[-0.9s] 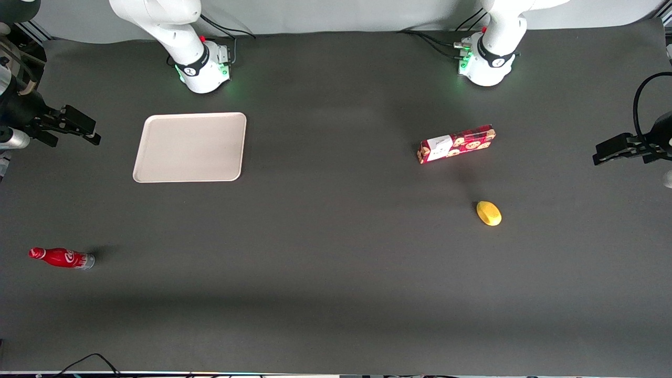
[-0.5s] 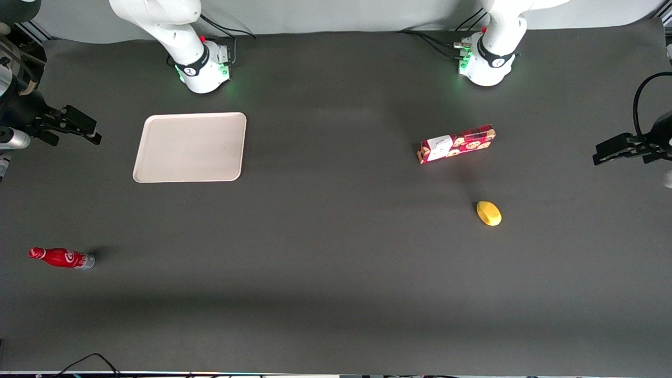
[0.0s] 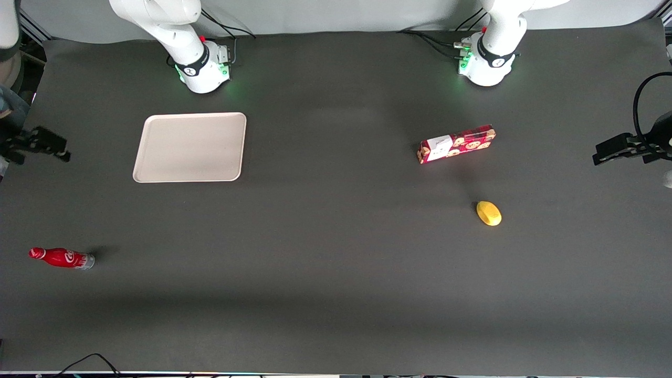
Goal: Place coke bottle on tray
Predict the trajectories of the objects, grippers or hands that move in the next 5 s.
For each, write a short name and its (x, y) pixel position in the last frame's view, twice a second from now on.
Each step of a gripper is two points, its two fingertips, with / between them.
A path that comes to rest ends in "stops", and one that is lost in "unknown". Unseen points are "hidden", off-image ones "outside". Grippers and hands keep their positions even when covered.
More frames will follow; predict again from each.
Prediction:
red coke bottle: (65, 258) (65, 258) (65, 258) (65, 258) (65, 258) (65, 258) (64, 258) (65, 256) (46, 240) (15, 198) (36, 159)
gripper: (26, 162)/(67, 159) outside/(37, 205) (1, 249)/(38, 235) (17, 266)/(52, 251) (17, 265)/(51, 252) (23, 265)/(55, 253) (31, 264)/(54, 255) (39, 262)/(50, 258) (24, 251)/(35, 246) outside (1, 145)/(14, 140)

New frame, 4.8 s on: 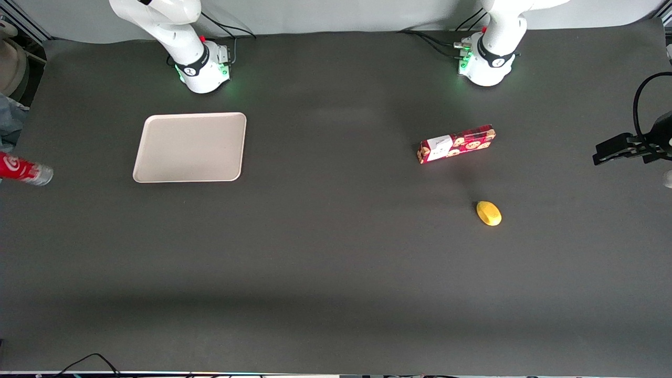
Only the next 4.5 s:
red coke bottle: (9, 166) (67, 151) (116, 145) (135, 156) (141, 155) stops
gripper: outside (41, 134)/(53, 130) (93, 140)/(104, 137) (118, 156)/(128, 154) (122, 152)/(131, 150) (117, 149)/(126, 147) (112, 150)/(129, 147) (91, 149)/(120, 144) (39, 159)/(76, 151) (43, 189)/(82, 185)

